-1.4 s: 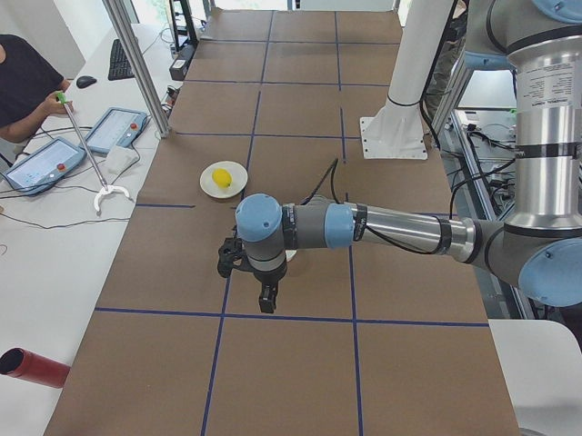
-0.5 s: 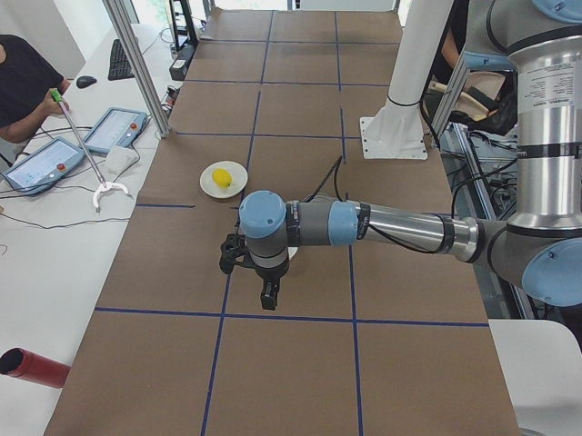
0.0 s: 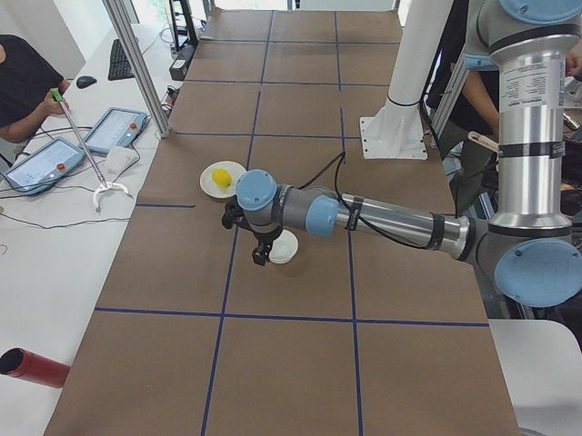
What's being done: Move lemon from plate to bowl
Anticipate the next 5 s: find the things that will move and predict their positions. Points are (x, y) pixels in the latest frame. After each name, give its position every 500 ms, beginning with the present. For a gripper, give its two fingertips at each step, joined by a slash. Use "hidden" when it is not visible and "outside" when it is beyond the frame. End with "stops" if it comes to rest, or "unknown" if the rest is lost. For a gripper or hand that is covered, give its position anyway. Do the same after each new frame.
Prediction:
yellow lemon: (222, 178) (222, 178) (222, 178) (222, 178) (222, 178) (222, 178) (221, 176) (229, 180) (266, 210) (274, 222) (278, 231)
robot gripper: (258, 264)/(263, 259) (238, 233)/(243, 228) (217, 202)/(223, 196) (197, 171)/(203, 165) (202, 176)/(210, 170) (206, 181)/(218, 174) (208, 180)/(222, 173) (217, 184)/(231, 177) (257, 217)/(266, 208) (266, 230)/(274, 219) (270, 240)/(277, 228)

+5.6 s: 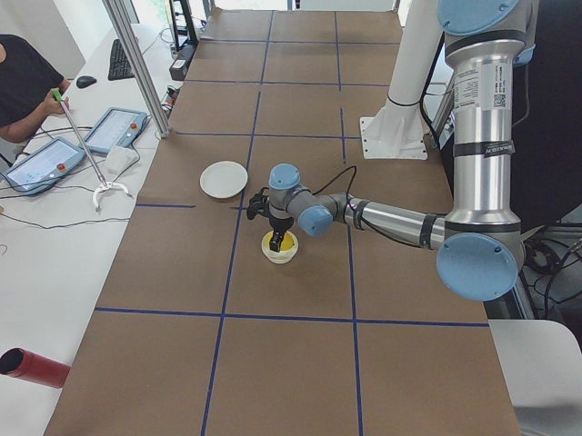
robot gripper: (275, 251)/(280, 238) (276, 264)/(280, 253) (277, 278)/(281, 268) (279, 292)/(283, 284) (286, 309)/(289, 302) (289, 319)/(291, 312) (285, 316)/(288, 310) (281, 314)/(284, 307) (276, 314)/(279, 308) (272, 315)/(274, 309) (267, 317)/(270, 311)

